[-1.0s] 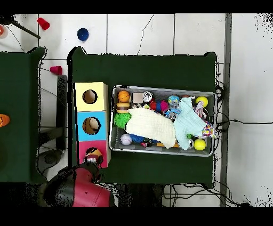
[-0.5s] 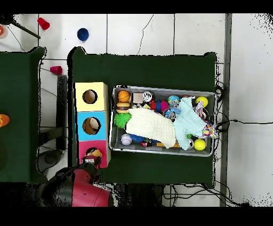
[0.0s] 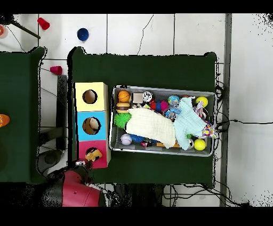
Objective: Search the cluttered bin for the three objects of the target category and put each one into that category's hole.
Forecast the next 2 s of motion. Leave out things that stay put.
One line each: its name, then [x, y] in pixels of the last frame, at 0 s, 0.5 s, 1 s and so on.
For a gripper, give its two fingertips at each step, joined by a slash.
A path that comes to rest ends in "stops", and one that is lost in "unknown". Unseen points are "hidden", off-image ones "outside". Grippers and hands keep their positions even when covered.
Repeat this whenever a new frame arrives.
robot gripper: [80, 159]/[91, 161] [84, 155]/[95, 157] [88, 151]/[99, 153] [84, 151]/[95, 152] [83, 150]/[94, 151]

